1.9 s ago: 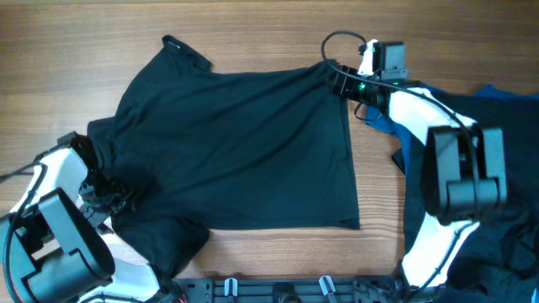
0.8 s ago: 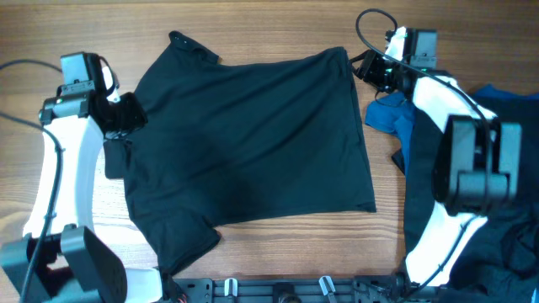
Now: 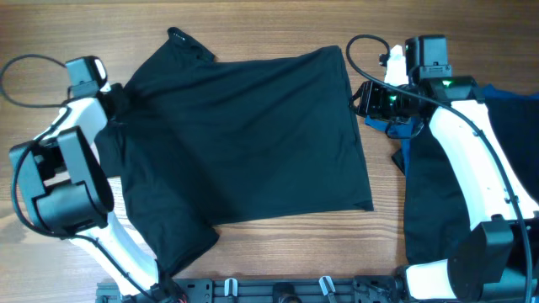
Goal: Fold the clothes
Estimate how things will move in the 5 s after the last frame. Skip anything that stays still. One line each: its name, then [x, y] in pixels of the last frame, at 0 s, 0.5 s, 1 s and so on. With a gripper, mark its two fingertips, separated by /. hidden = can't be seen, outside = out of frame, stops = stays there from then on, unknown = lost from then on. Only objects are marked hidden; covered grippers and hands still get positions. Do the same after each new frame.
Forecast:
robot's left gripper: [114, 102]/[114, 102] [95, 102]/[100, 100] [141, 171]/[144, 169] [157, 218]/[175, 203] [181, 239]/[186, 235] [175, 221]/[175, 221] [173, 219]/[174, 217] [171, 232]/[183, 221] [176, 238]/[190, 227] [183, 219]/[183, 219] [182, 216]/[182, 216]
robot's right gripper: [351, 104]/[369, 109] [350, 130]/[372, 136] [352, 145]/[378, 153] [346, 167]/[375, 179] [361, 163]/[388, 180] [358, 177]/[385, 196] [348, 196]/[363, 210] [361, 193]/[362, 193] [363, 184]/[363, 184] [352, 192]/[371, 206] [346, 206]/[346, 206]

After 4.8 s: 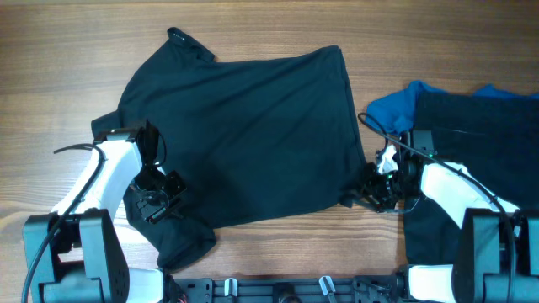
black T-shirt: [233, 141] [233, 142] [233, 142] [233, 142] [233, 142] [233, 142] [230, 139] [225, 135] stops
robot's left gripper: [182, 216]/[182, 216] [170, 202]/[170, 202] [157, 210]/[181, 193] [160, 208]/[181, 192] [163, 218]/[185, 201] [163, 216]/[186, 199] [165, 216]/[184, 201] [180, 229]/[202, 214] [179, 239]/[198, 225] [180, 238]/[201, 221] [199, 249]/[222, 235]
robot's right gripper: [342, 191]/[351, 199] [356, 182]/[356, 182] [348, 186]/[369, 203] [347, 205]/[348, 206] [346, 182]/[355, 187] [332, 198]/[340, 202] [339, 183]/[339, 183] [335, 155]/[335, 155] stops

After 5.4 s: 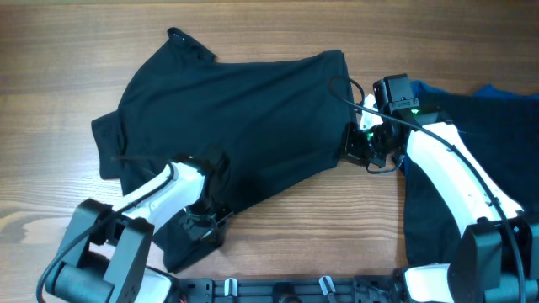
black T-shirt: [225, 135] [225, 134] [226, 129] [227, 127] [227, 127] [227, 125] [230, 118] stops
robot's left gripper: [213, 239]/[217, 236] [186, 205]/[187, 205] [171, 206]/[191, 199] [178, 232]/[200, 221] [183, 219]/[197, 209] [170, 217]/[170, 217] [151, 168]/[151, 168] [135, 162]/[135, 162] [130, 162]/[131, 161] stops
robot's right gripper: [335, 155]/[335, 155] [342, 157]/[342, 157] [343, 156]/[343, 156] [343, 156]/[343, 156] [343, 156]/[343, 156] [347, 156]/[347, 156] [347, 137]/[347, 137] [343, 132]/[343, 132] [328, 117]/[352, 121] [331, 130]/[345, 134] [333, 124]/[333, 124]

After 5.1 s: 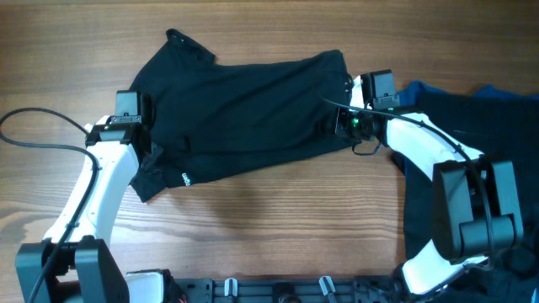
robot's left gripper: [129, 166]/[134, 161] [129, 166]/[134, 161] [128, 166]/[135, 159] [126, 168]/[136, 159] [128, 174]/[143, 162] [141, 172]/[169, 158] [142, 169]/[175, 154] [141, 169]/[175, 153] [141, 167]/[175, 152] [141, 167]/[175, 152] [131, 176]/[165, 159]
robot's right gripper: [334, 124]/[334, 124] [344, 114]/[345, 115] [334, 123]/[334, 123] [337, 123]/[345, 125] [335, 96]/[346, 97] [339, 88]/[353, 92] [322, 86]/[341, 90] [315, 90]/[329, 92] [317, 88]/[330, 89] [324, 91]/[325, 91] [346, 107]/[346, 107]

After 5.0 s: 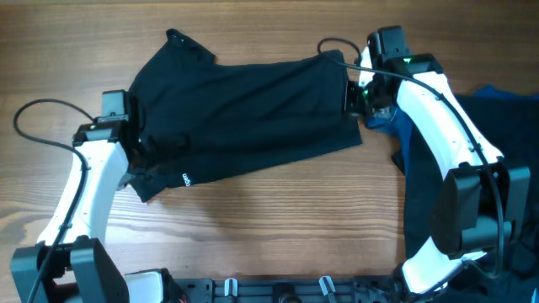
robot's left gripper: [128, 176]/[162, 159] [123, 169]/[155, 151] [125, 172]/[157, 154] [125, 171]/[157, 152] [128, 150]/[166, 134] [166, 142]/[166, 142] [134, 149]/[161, 135] [138, 193]/[167, 172] [130, 183]/[145, 169] [122, 194]/[143, 174] [128, 186]/[149, 166]
robot's right gripper: [347, 112]/[347, 112] [361, 139]/[361, 139] [355, 133]/[355, 133] [346, 112]/[365, 117] [346, 126]/[352, 128] [344, 134]/[348, 135] [338, 134]/[356, 137] [344, 138]/[369, 145] [341, 148]/[362, 155] [356, 157]/[356, 158] [360, 158]/[360, 158]

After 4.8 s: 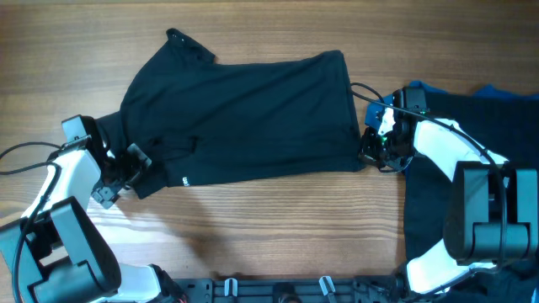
black T-shirt: [233, 121] [228, 128] [228, 132] [231, 136] [231, 136] [231, 136] [229, 134] [235, 141] stops
robot's left gripper: [119, 194]/[147, 166] [127, 178]/[127, 177] [96, 175]/[102, 166] [91, 113]/[112, 98] [161, 60]/[188, 54] [176, 48]/[177, 47] [157, 41]/[158, 41] [152, 127]/[171, 117] [156, 101]/[168, 96] [172, 113]/[173, 113] [156, 99]/[165, 96]
robot's right gripper: [359, 157]/[360, 158] [360, 161]/[360, 162] [360, 172]/[361, 173] [365, 98]/[386, 104] [368, 71]/[390, 78] [368, 71]/[390, 79] [367, 71]/[388, 78] [351, 65]/[369, 67] [350, 74]/[368, 77] stops

